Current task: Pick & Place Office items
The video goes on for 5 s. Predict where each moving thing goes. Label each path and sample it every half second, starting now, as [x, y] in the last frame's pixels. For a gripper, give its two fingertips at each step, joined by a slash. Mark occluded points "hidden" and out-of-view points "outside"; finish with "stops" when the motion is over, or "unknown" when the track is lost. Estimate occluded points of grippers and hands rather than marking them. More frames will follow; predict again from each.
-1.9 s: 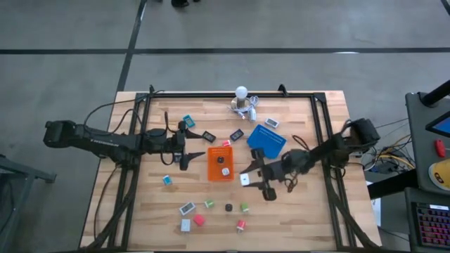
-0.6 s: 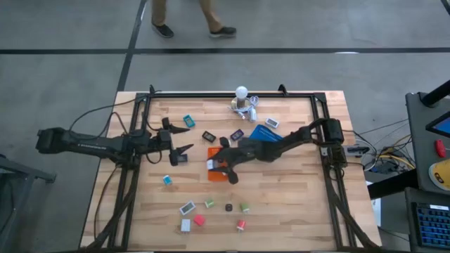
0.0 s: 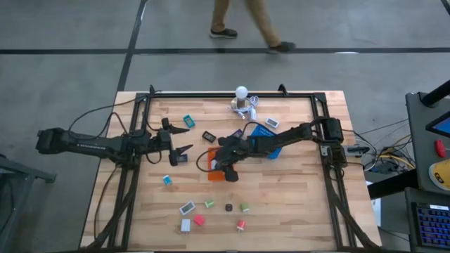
robot's left gripper: [190, 130]/[193, 145] [190, 130]/[193, 145] [190, 130]/[193, 145] [190, 131]/[193, 145] [190, 132]/[193, 147] [188, 140]/[191, 153] [184, 146]/[187, 158] [181, 151]/[184, 164] stops
robot's right gripper: [213, 169]/[212, 162] [217, 171]/[216, 164] [217, 171]/[216, 164] [217, 174]/[215, 161] [208, 179]/[204, 164] [216, 187]/[210, 169] [232, 192]/[227, 175] [250, 195]/[245, 176] [257, 193]/[253, 175] stops

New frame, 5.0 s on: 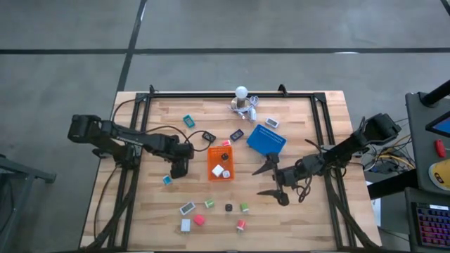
purple digital thermometer: hidden hidden [205, 153] [208, 148] [210, 145] [224, 145] [244, 141] [259, 137] [261, 139] stops
robot's left gripper: [180, 154]/[182, 162] [180, 155]/[181, 160] [200, 153]/[201, 158] [211, 144]/[212, 150] [211, 145]/[211, 151] [222, 144]/[222, 150] [248, 137]/[248, 143] [260, 134]/[259, 140] [259, 137]/[259, 142] [258, 137]/[258, 142] [256, 134]/[257, 142]
robot's right gripper: [257, 194]/[253, 175] [257, 194]/[253, 175] [257, 194]/[253, 175] [257, 194]/[253, 175] [256, 191]/[253, 173] [258, 186]/[256, 168] [270, 173]/[270, 155] [273, 170]/[273, 152] stops

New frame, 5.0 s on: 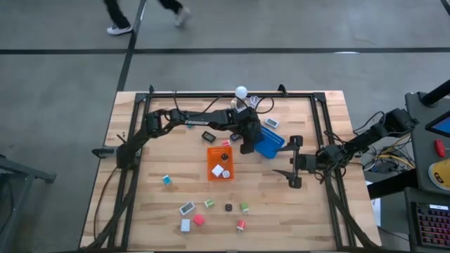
robot's left gripper: [256, 134]/[257, 142] [258, 134]/[258, 144] [253, 128]/[252, 139] [217, 130]/[217, 142] [199, 132]/[200, 144] stops
robot's right gripper: [273, 170]/[274, 151] [273, 170]/[274, 151] [271, 170]/[272, 152] [266, 167]/[267, 149] [246, 165]/[244, 149] [243, 154]/[239, 141] [241, 146]/[237, 134] [239, 141]/[235, 130] [239, 145]/[235, 133] [238, 141]/[234, 129] [233, 136]/[230, 124]

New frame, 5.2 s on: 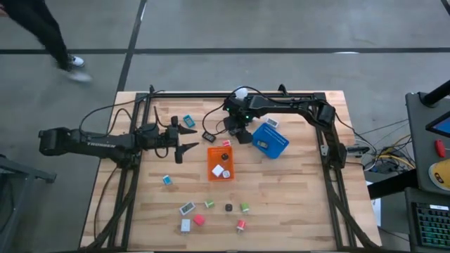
robot's right gripper: [235, 137]/[232, 125] [238, 136]/[234, 125] [240, 138]/[237, 128] [237, 137]/[234, 128] [236, 135]/[235, 130] [235, 134]/[235, 130] [232, 130]/[231, 126] [233, 132]/[232, 127] [252, 138]/[252, 133] [268, 142]/[268, 137] [269, 147]/[269, 142]

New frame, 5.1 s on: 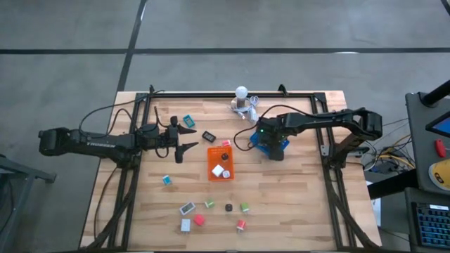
robot's left gripper: [197, 132]/[199, 143] [197, 132]/[199, 143] [197, 132]/[199, 143] [197, 132]/[199, 143] [197, 132]/[199, 143] [204, 135]/[206, 146] [207, 135]/[209, 146] [201, 133]/[202, 144] [200, 134]/[199, 145] [207, 132]/[206, 142] [208, 127]/[207, 138]
robot's right gripper: [269, 147]/[269, 142] [269, 148]/[269, 141] [268, 147]/[269, 134] [254, 138]/[255, 126] [241, 149]/[241, 135] [245, 168]/[245, 154] [248, 172]/[247, 159] [250, 174]/[248, 161] stops

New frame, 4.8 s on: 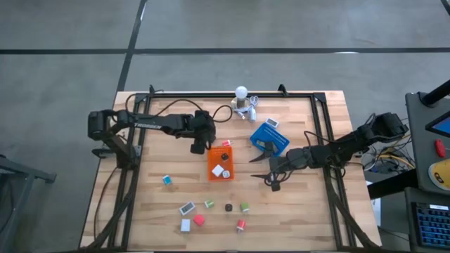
black digital thermometer: [209, 136] [209, 136] [209, 136] [209, 136] hidden hidden hidden hidden hidden hidden [228, 127]
robot's left gripper: [208, 127]/[207, 138] [209, 126]/[207, 139] [206, 128]/[203, 142] [208, 131]/[205, 144] [211, 131]/[207, 143] [208, 135]/[205, 144] [207, 137]/[206, 143] [205, 136]/[204, 142] [208, 130]/[208, 136] [214, 124]/[214, 130] [224, 125]/[224, 131]

